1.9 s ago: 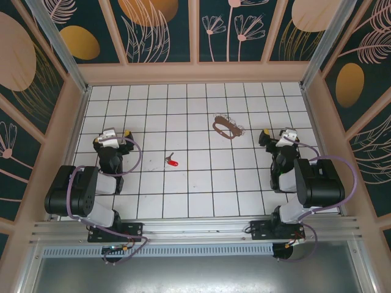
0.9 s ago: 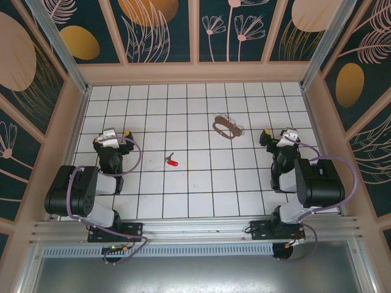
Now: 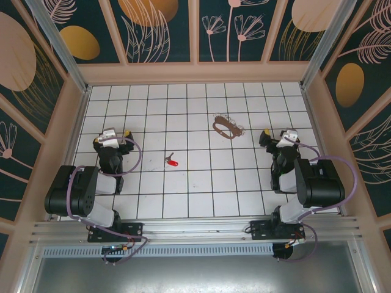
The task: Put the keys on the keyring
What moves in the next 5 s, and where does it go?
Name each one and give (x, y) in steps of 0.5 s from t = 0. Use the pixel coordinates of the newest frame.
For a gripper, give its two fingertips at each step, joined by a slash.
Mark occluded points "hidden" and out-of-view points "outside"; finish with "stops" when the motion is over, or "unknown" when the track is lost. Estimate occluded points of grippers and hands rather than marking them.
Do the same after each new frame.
metal keyring holder with rings: (227, 127) (227, 127) (227, 127) (227, 127) (227, 127) (226, 128) (224, 134) (218, 158) (216, 163) stops
robot's left gripper: (103, 136)/(125, 132) (96, 127)/(117, 119) (142, 126)/(160, 123) (157, 135)/(174, 134) (157, 135)/(174, 135) (157, 135)/(174, 135) (156, 135)/(173, 136) (156, 138)/(172, 138) (158, 142)/(174, 142) stops
robot's right gripper: (268, 130)/(289, 134) (276, 115)/(298, 123) (236, 111)/(255, 112) (227, 112)/(240, 111) (223, 119)/(232, 118) (226, 120)/(230, 119) (224, 124)/(224, 124) (214, 148)/(216, 148) (210, 148)/(216, 145) (208, 153)/(210, 152) (211, 158)/(214, 157)

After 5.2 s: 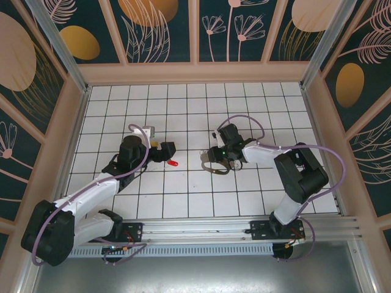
metal keyring holder with rings: (216, 162) (217, 162) (217, 162) (217, 161) (216, 160) (211, 160) (202, 162) (198, 162) (198, 160) (199, 161) (198, 163)
robot's left gripper: (158, 143)/(174, 144) (158, 143)/(174, 143) (158, 143)/(174, 143) (158, 143)/(174, 143) (158, 143)/(174, 143) (160, 141)/(176, 143) (172, 132)/(182, 138) (193, 151)/(196, 154) (198, 159)/(199, 160) (198, 165)/(198, 166) (199, 169)/(201, 172)
robot's right gripper: (211, 156)/(216, 155) (211, 153)/(215, 152) (213, 154)/(214, 153) (211, 152)/(214, 151) (213, 151)/(213, 151) (207, 150)/(207, 150) (202, 157)/(202, 157) (200, 161)/(200, 161) (200, 162)/(200, 162) (202, 159)/(202, 158) (202, 158)/(202, 158)

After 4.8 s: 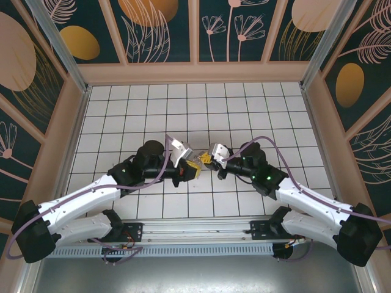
metal keyring holder with rings: (198, 162) (198, 165) (197, 170) (199, 170) (201, 168) (202, 162) (201, 165) (199, 167) (198, 166) (197, 163) (197, 174)
robot's left gripper: (200, 170)/(200, 170) (193, 162)/(195, 164) (195, 155)/(196, 157) (197, 160)/(198, 161) (196, 162)/(196, 163) (195, 166)/(195, 166) (194, 168)/(195, 168) (195, 169)/(195, 169) (195, 170)/(196, 170) (195, 169)/(196, 171) (192, 166)/(193, 170)
robot's right gripper: (201, 158)/(201, 158) (202, 160)/(202, 160) (199, 165)/(199, 165) (199, 165)/(199, 165) (199, 165)/(199, 165) (199, 165)/(199, 165) (199, 166)/(199, 166) (199, 168)/(199, 168) (198, 168)/(198, 168) (198, 168)/(198, 168) (197, 172)/(197, 172)

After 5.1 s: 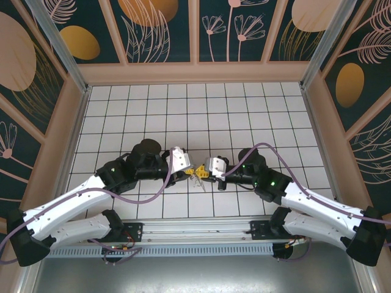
metal keyring holder with rings: (197, 178) (195, 181) (195, 181) (194, 180) (194, 180) (195, 177) (200, 181) (197, 183) (197, 183) (196, 180) (187, 174)
robot's left gripper: (192, 166)/(193, 170) (191, 166)/(193, 172) (190, 167)/(192, 174) (191, 169)/(192, 174) (193, 172)/(193, 173) (193, 171)/(193, 171) (196, 173)/(196, 173) (195, 175)/(195, 175) (195, 174)/(195, 175) (193, 171)/(193, 171) (187, 167)/(188, 167)
robot's right gripper: (197, 172)/(197, 172) (197, 173)/(197, 172) (197, 171)/(197, 171) (196, 172)/(196, 172) (196, 173)/(196, 173) (198, 175)/(199, 169) (202, 178)/(203, 172) (201, 176)/(203, 171) (199, 176)/(199, 171) (199, 174)/(201, 167) (205, 155)/(212, 144)

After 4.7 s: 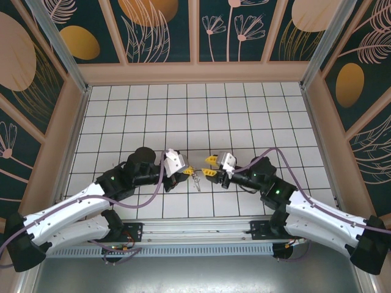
metal keyring holder with rings: (196, 179) (181, 170) (166, 162) (154, 160) (148, 157) (153, 154) (169, 160) (177, 170) (178, 178) stops
key with red tag: hidden hidden (171, 161) (172, 161) (174, 161) (182, 163) (193, 167) (195, 168) stops
robot's left gripper: (192, 170)/(193, 171) (182, 164)/(183, 165) (157, 154)/(157, 154) (144, 156)/(145, 156) (135, 151)/(135, 151) (145, 147)/(145, 148) (161, 152)/(161, 152) (169, 163)/(169, 163) (171, 172)/(171, 172) stops
robot's right gripper: (202, 169)/(205, 161) (198, 150)/(207, 140) (181, 152)/(191, 143) (162, 157)/(172, 148) (166, 158)/(173, 152) (176, 159)/(182, 154) (199, 164)/(206, 161) (189, 160)/(196, 155) (187, 162)/(192, 157) (189, 166)/(194, 162) (191, 167)/(193, 165)

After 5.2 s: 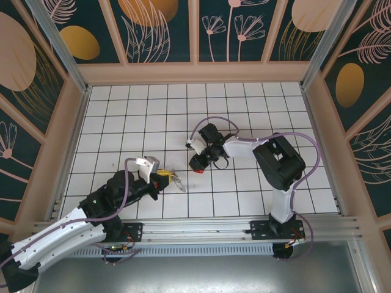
metal keyring holder with rings: (178, 181) (177, 179) (177, 180) (179, 180) (181, 180) (188, 179) (193, 178) stops
robot's left gripper: (171, 174)/(171, 174) (171, 174)/(172, 174) (171, 174)/(172, 174) (171, 174)/(172, 174) (176, 172)/(177, 172) (184, 167)/(184, 168) (188, 168)/(189, 168) stops
robot's right gripper: (191, 167)/(193, 165) (191, 167)/(193, 165) (192, 167)/(192, 167) (193, 168)/(193, 168) (195, 157)/(195, 157) (199, 154)/(199, 154) (195, 165)/(195, 165) stops

